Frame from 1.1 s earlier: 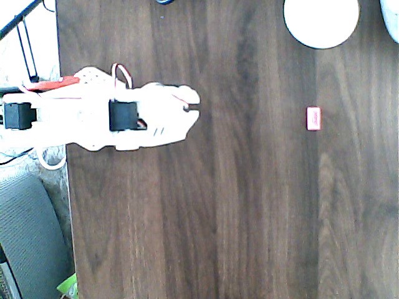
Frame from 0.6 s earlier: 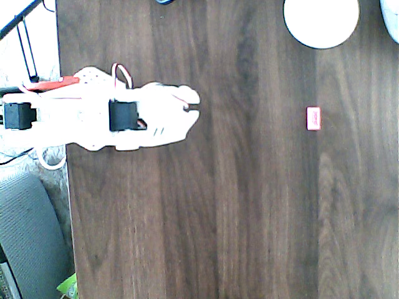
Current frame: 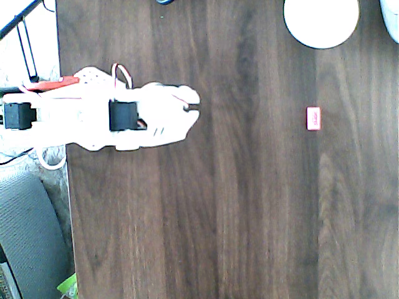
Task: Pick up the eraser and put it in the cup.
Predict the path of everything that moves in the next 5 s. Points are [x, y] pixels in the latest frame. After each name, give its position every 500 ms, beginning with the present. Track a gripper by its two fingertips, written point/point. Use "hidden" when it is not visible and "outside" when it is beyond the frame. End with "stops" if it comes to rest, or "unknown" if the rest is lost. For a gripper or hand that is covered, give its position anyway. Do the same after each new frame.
white robot gripper: [198, 102]/[198, 111] [199, 99]/[198, 111] [221, 103]/[221, 110] [254, 108]/[250, 113] [303, 117]/[289, 124] [315, 118]/[299, 124] [317, 118]/[303, 122] [320, 118]/[306, 120] [321, 57]/[312, 63] [322, 7]/[315, 18] [321, 6]/[310, 18]

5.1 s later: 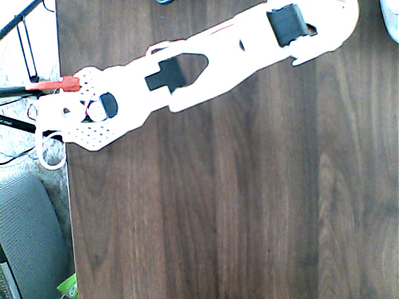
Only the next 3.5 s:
white robot gripper: [321, 6]/[309, 18] [265, 45]/[265, 52] [224, 82]/[225, 87] [207, 99]/[208, 104] [206, 103]/[206, 107] [204, 107]/[204, 111] stops

